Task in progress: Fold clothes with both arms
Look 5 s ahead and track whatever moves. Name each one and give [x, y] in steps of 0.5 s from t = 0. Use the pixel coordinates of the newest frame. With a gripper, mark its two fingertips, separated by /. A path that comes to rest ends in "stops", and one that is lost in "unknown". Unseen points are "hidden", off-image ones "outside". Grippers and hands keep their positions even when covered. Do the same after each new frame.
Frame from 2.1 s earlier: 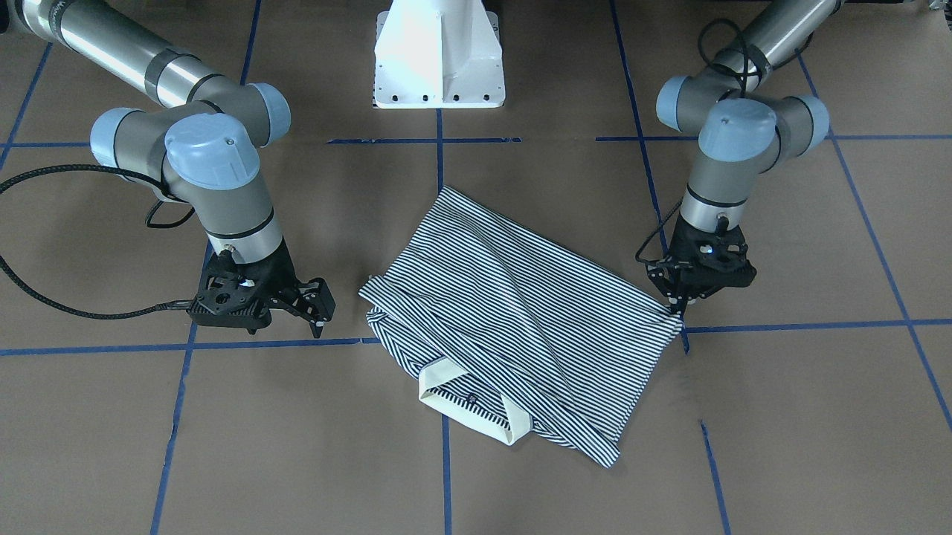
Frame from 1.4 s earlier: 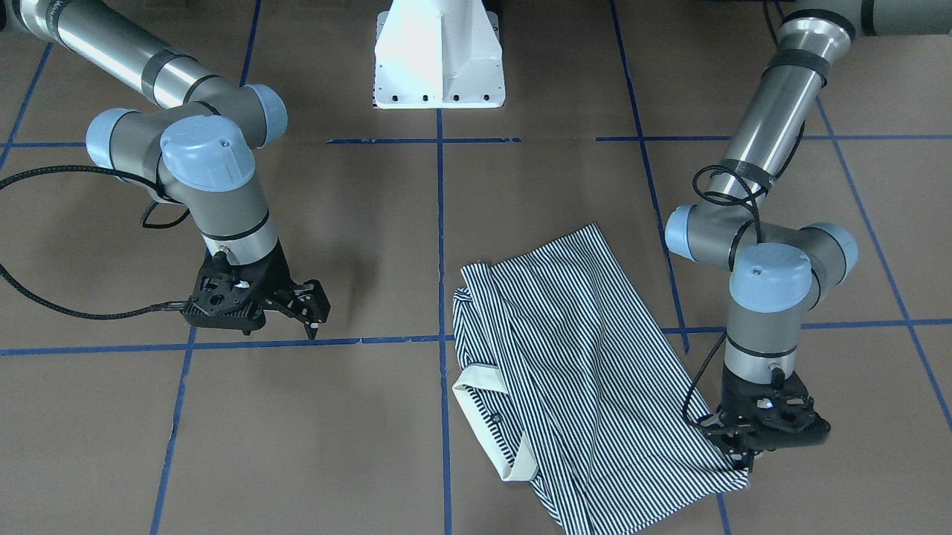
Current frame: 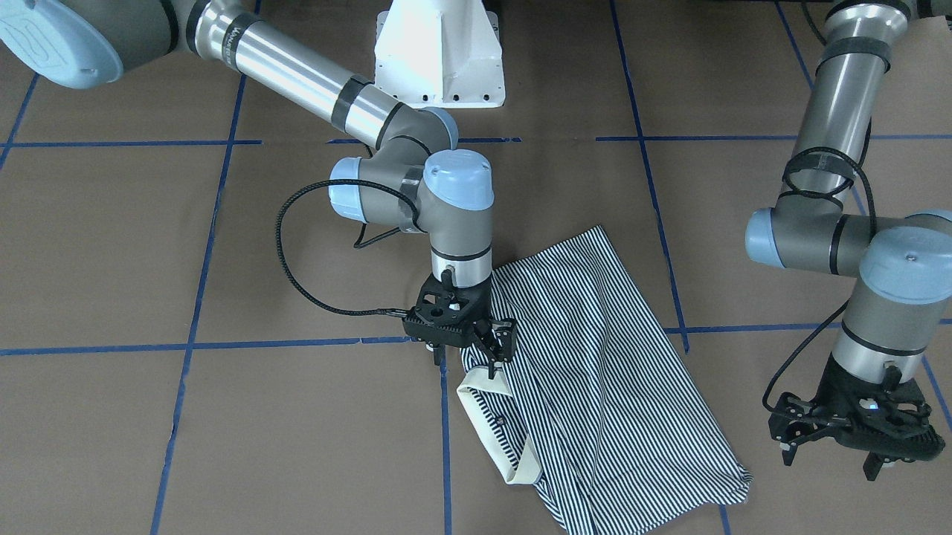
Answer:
striped shirt with white collar: [588, 389] [588, 389] [588, 389] [588, 389] [588, 389] [580, 389] [568, 388] [518, 370] [464, 351] stops
robot's left gripper: [865, 476]/[789, 461] [864, 475]/[788, 461] [864, 475]/[788, 461] [863, 474]/[788, 460] [864, 472]/[788, 458] [863, 467]/[787, 452] [837, 458]/[765, 444] [817, 452]/[747, 438] [810, 451]/[741, 436] stops
robot's right gripper: [489, 375]/[439, 362] [492, 382]/[446, 369] [492, 386]/[451, 375] [498, 385]/[462, 375] [489, 385]/[465, 379] [474, 389]/[470, 388] [443, 374]/[440, 372] [387, 329]/[384, 328] [357, 304]/[352, 303] [370, 292]/[328, 289] [404, 248]/[349, 249]

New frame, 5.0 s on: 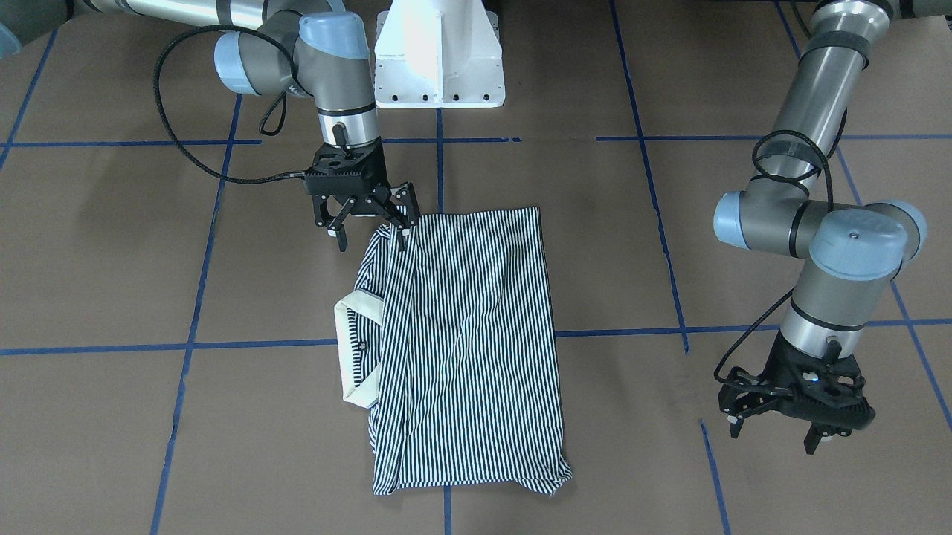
robot's left gripper: [804, 450]/[735, 434] [772, 417]/[709, 398] [773, 352]/[715, 333] [776, 341]/[718, 321] stops
robot's right gripper: [403, 249]/[348, 250] [425, 235]/[369, 241] [432, 225]/[379, 238] [433, 211]/[396, 226] [423, 213]/[398, 226] [420, 212]/[400, 223] [412, 218]/[405, 223] [407, 219]/[406, 220] [365, 213]/[364, 214] [372, 196]/[361, 199] [386, 200]/[339, 212]

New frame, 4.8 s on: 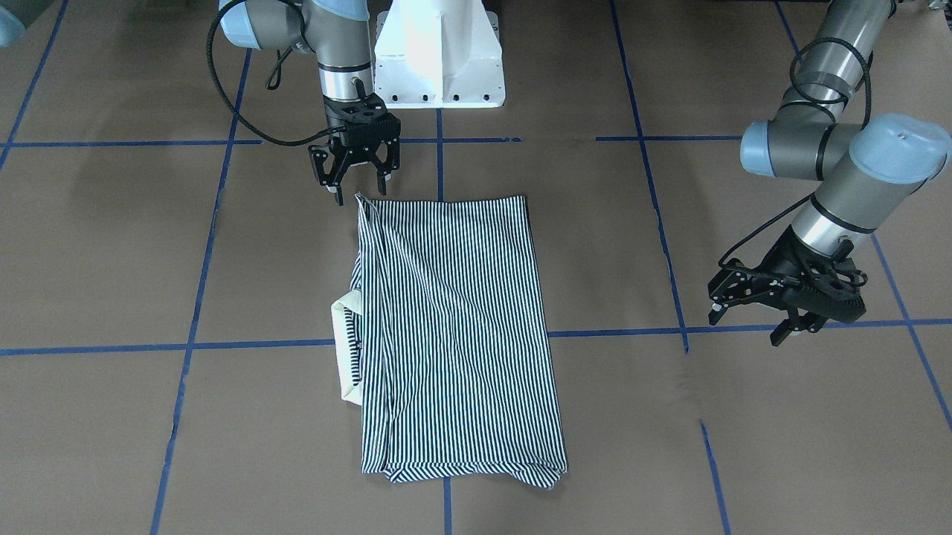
striped shirt with white collar: [452, 340] [452, 340] [452, 340] [452, 340] [452, 340] [452, 340] [452, 340] [452, 340] [447, 340] [426, 341] [405, 342]
robot's right gripper: [381, 195]/[345, 203] [390, 222]/[341, 234] [388, 224]/[341, 236] [382, 224]/[337, 236] [355, 236]/[310, 248] [326, 246]/[279, 258] [368, 263]/[316, 274] [399, 285]/[349, 295] [379, 296]/[329, 308] [314, 318]/[262, 333] [289, 331]/[232, 349]

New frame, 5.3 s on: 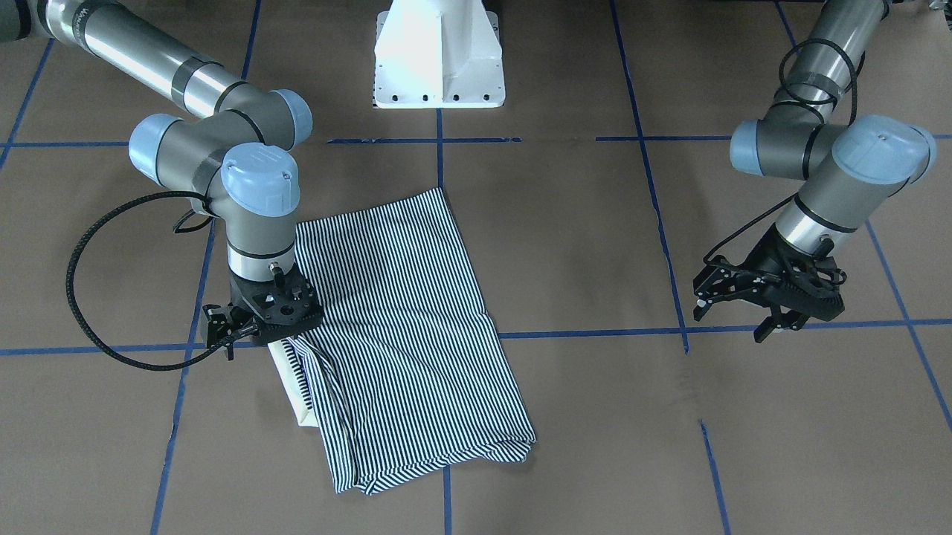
robot's left gripper: [753, 339]/[697, 318] [752, 339]/[696, 318] [751, 339]/[695, 318] [750, 339]/[694, 318] [734, 337]/[678, 317] [636, 296]/[586, 279] [547, 246]/[503, 237] [487, 218]/[463, 219] [472, 210]/[448, 211] [463, 213]/[438, 215] [457, 206]/[432, 207]
robot's right gripper: [292, 336]/[234, 355] [336, 342]/[277, 359] [335, 356]/[279, 375] [302, 372]/[244, 393] [236, 402]/[169, 429] [234, 387]/[171, 419] [227, 350]/[168, 375] [219, 343]/[162, 367] stops

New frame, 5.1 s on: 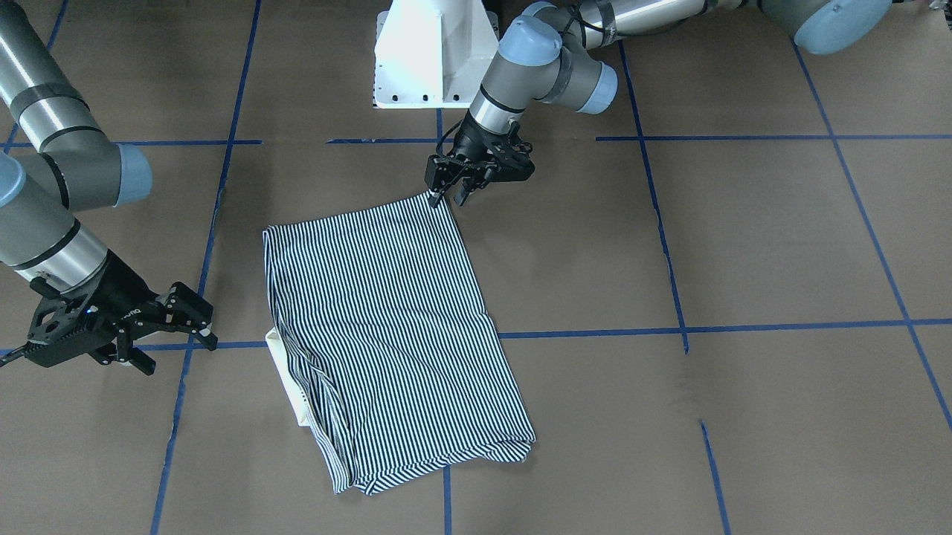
striped shirt with white collar: [394, 342] [394, 342] [394, 342] [394, 342] [394, 342] [395, 341] [399, 339] [411, 329] [422, 320] [429, 314] [430, 311]
robot's left gripper: [455, 204]/[431, 205] [449, 201]/[429, 202] [447, 200]/[429, 201] [446, 198]/[428, 199] [444, 197]/[428, 197] [436, 198]/[436, 198] [454, 193]/[454, 193] [489, 184]/[488, 184] [508, 176]/[507, 176] [505, 174]/[504, 174] [499, 170]/[498, 170]
robot's right gripper: [215, 347]/[158, 369] [214, 347]/[157, 370] [213, 348]/[156, 370] [213, 348]/[156, 370] [210, 348]/[153, 370] [209, 348]/[152, 369] [208, 345]/[152, 364] [258, 296]/[207, 314] [339, 208]/[298, 215] [378, 199]/[345, 190] [385, 206]/[353, 191]

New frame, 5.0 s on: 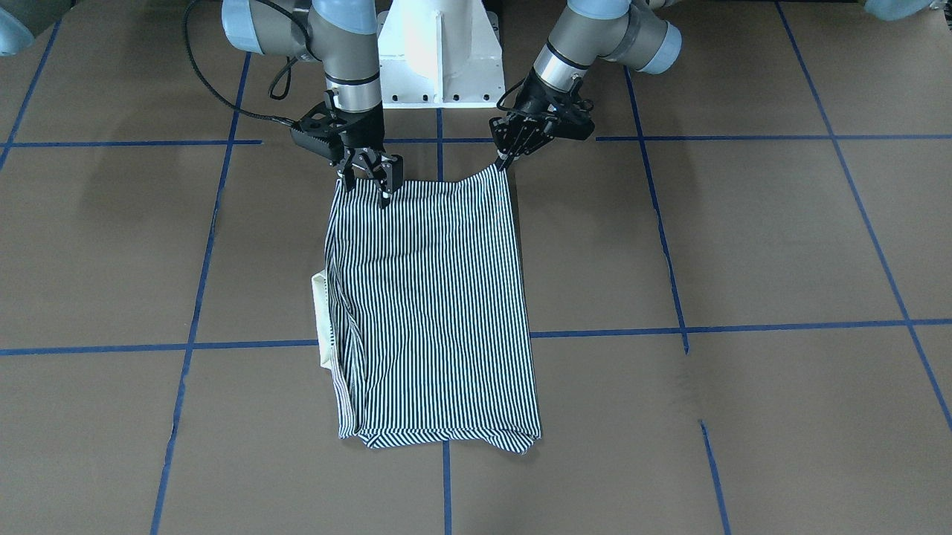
striped shirt with white collar: [430, 311] [431, 310] [431, 308] [431, 306] [431, 303] [433, 287] [437, 238] [441, 189] [443, 201] [444, 227] [445, 238]
robot's left gripper: [499, 170]/[498, 170] [497, 168]/[497, 168] [496, 167]/[496, 167] [496, 167]/[495, 166] [493, 163]/[492, 163] [485, 153]/[484, 153] [480, 96]/[480, 96] [489, 44]/[488, 44] [500, 126]/[499, 126] [515, 187]/[514, 187] [522, 223]/[521, 223]
robot's right gripper: [385, 206]/[353, 191] [382, 203]/[351, 188] [380, 204]/[352, 191] [380, 208]/[354, 195] [370, 204]/[366, 202] [376, 190]/[374, 189] [376, 130]/[375, 129] [368, 93]/[366, 93] [369, 144]/[367, 143] [385, 202]/[383, 201] [398, 241]/[396, 240]

